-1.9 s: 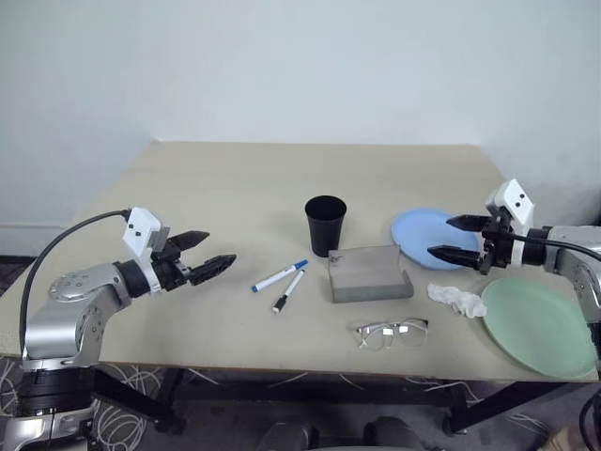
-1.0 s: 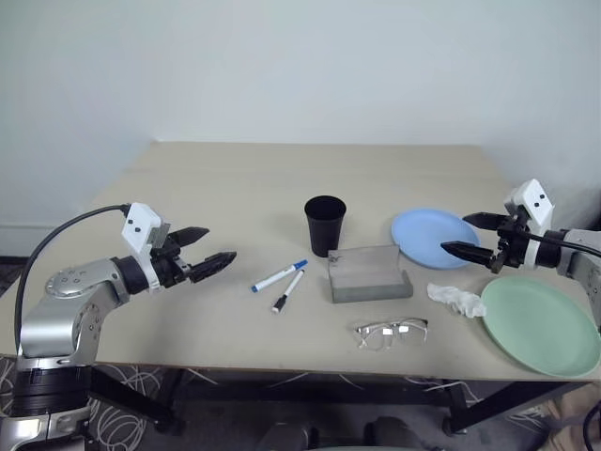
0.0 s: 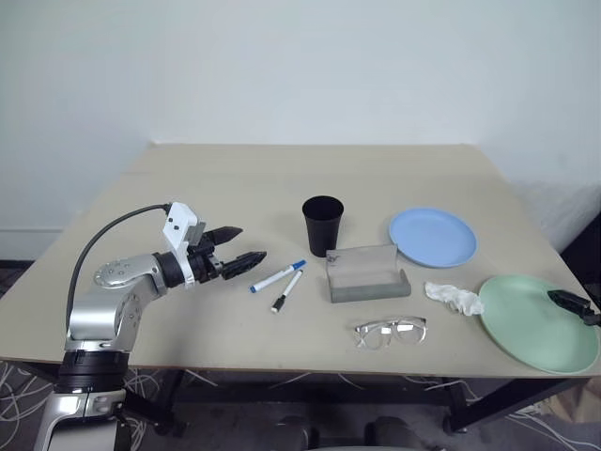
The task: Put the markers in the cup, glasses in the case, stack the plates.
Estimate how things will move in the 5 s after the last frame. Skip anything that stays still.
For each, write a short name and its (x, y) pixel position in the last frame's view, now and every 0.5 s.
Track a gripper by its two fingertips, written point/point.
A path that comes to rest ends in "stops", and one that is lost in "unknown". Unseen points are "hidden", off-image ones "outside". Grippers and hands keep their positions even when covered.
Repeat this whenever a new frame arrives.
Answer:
green plate: (540, 326) (539, 323) (536, 322) (529, 304) (509, 251) (457, 217) (438, 220) (430, 229) (421, 231) stops
crumpled white tissue: (454, 298) (454, 298) (453, 297) (448, 293) (450, 289) (451, 291) (451, 291) (446, 289) stops
black-capped marker: (288, 291) (288, 291) (288, 291) (285, 291) (285, 291) (284, 291) (283, 292) (280, 293) stops
blue-capped marker: (279, 275) (279, 275) (278, 275) (275, 276) (275, 276) (275, 276) (274, 277) (270, 278) stops
right gripper: (590, 286)/(547, 293) (589, 323)/(563, 313) (583, 324)/(575, 313) (576, 300)/(573, 294) (559, 249)/(556, 243) (502, 211)/(499, 206) (475, 210)/(472, 206) (465, 214)/(462, 208) (463, 219)/(455, 212) (465, 230)/(441, 245) (459, 250)/(437, 270)

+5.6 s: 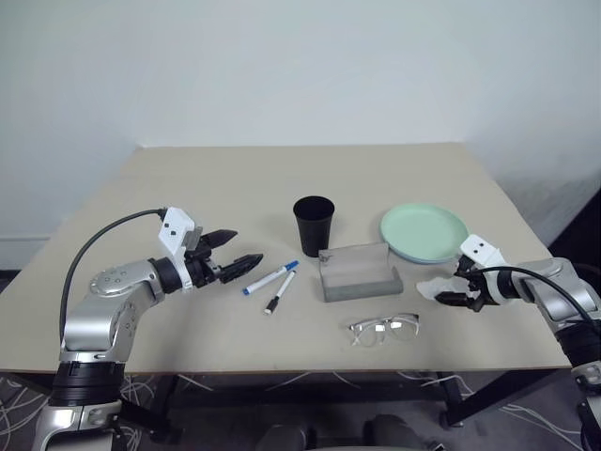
crumpled white tissue: (446, 289) (443, 279) (439, 265) (418, 217) (419, 221) (420, 229) (423, 230) stops
left gripper: (238, 232)/(263, 255) (238, 232)/(263, 255) (238, 232)/(263, 255) (236, 231)/(262, 253) (237, 229)/(263, 252) (262, 233)/(286, 258) (318, 246)/(335, 274) (363, 262)/(373, 296) (378, 278)/(386, 318) (384, 294)/(390, 328) (383, 311)/(386, 321)
right gripper: (450, 275)/(435, 298) (445, 270)/(435, 283) (439, 260)/(435, 265) (421, 212)/(417, 219) (429, 204)/(420, 219) (437, 199)/(422, 222) (440, 203)/(429, 234) (441, 212)/(436, 250) (446, 224)/(447, 266) stops

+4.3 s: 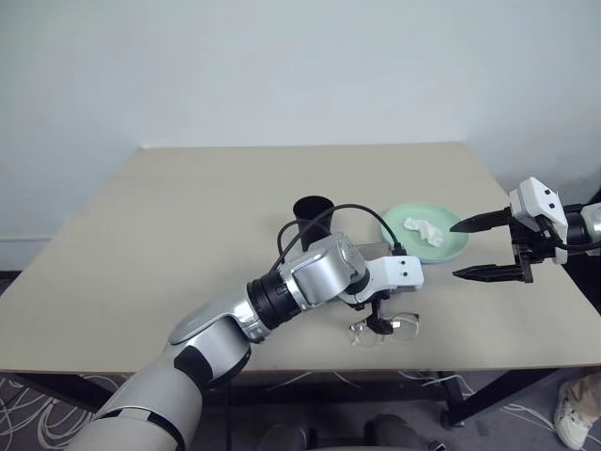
clear-framed glasses: (385, 329) (384, 327) (383, 325) (383, 312) (370, 274) (361, 258) (363, 274) (363, 281) stops
left gripper: (384, 288)/(392, 331) (383, 305)/(387, 324) (383, 312)/(385, 319) (381, 302)/(383, 307) (367, 264)/(369, 270) (358, 248)/(360, 254) (361, 264)/(362, 270) (361, 262)/(365, 280) (372, 234)/(378, 262) (366, 217)/(371, 239) (360, 223)/(365, 242)
right gripper: (449, 230)/(452, 273) (449, 228)/(450, 271) (448, 226)/(449, 270) (447, 223)/(448, 267) (444, 216)/(444, 260) (441, 212)/(441, 256) (440, 212)/(440, 256) stops

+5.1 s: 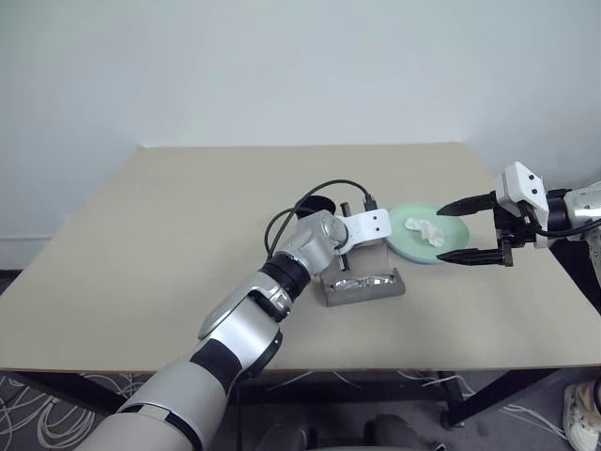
gray glasses case: (360, 275) (361, 279) (362, 282) (362, 287) stops
left gripper: (360, 224)/(364, 242) (361, 235)/(365, 256) (362, 246)/(365, 271) (357, 253)/(361, 279) (337, 239)/(348, 264) (300, 248)/(322, 275) (287, 258)/(310, 283) (285, 261)/(309, 285) (284, 272)/(311, 294) (287, 274)/(310, 293) (297, 275)/(312, 286)
right gripper: (436, 213)/(436, 256) (435, 215)/(435, 258) (435, 217)/(435, 260) (434, 214)/(434, 258) (432, 213)/(432, 256) (426, 214)/(426, 256) (421, 214)/(422, 256) stops

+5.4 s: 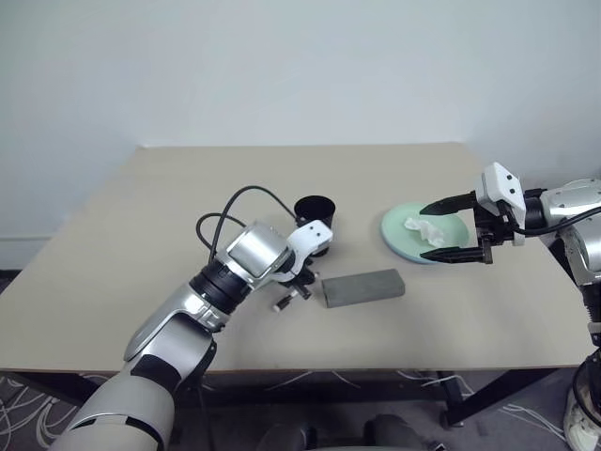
black-capped marker: (296, 292) (347, 195) (335, 176) (329, 185) (324, 194) (316, 213) (313, 227) stops
left gripper: (306, 276)/(313, 281) (352, 177)/(359, 181) (335, 154)/(342, 157) (327, 165)/(334, 168) (324, 175)/(330, 178) (317, 177)/(337, 186) (300, 154)/(326, 170) (283, 225)/(301, 249) (279, 240)/(295, 265) (275, 255)/(288, 282) (280, 254)/(292, 280)
right gripper: (419, 212)/(420, 256) (419, 212)/(419, 256) (423, 193)/(419, 235) (427, 180)/(419, 221) (430, 177)/(421, 216) (431, 177)/(421, 215) (430, 177)/(421, 215) stops

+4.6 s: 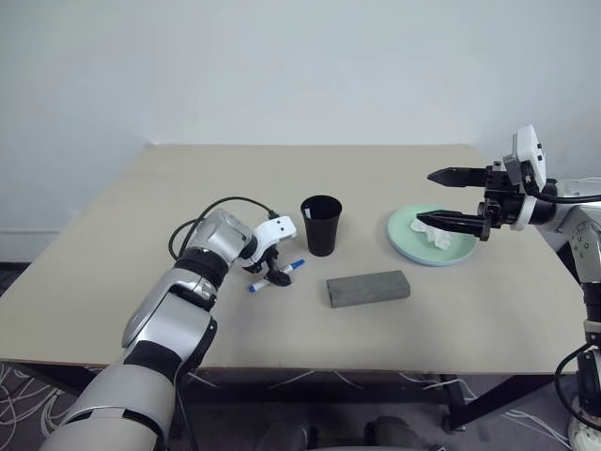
blue-capped marker: (277, 276) (277, 276) (275, 273) (271, 275) (319, 229) (332, 170) (324, 172) (321, 182) (325, 217) (323, 221) (319, 221)
left gripper: (276, 255)/(289, 282) (281, 254)/(293, 280) (284, 262)/(291, 271) (282, 267)/(286, 273) (328, 214)/(334, 220) (336, 149)/(344, 153) (324, 154)/(332, 157) (321, 166)/(329, 168) (320, 178)/(333, 181) (311, 157)/(340, 170) (247, 166)/(273, 189)

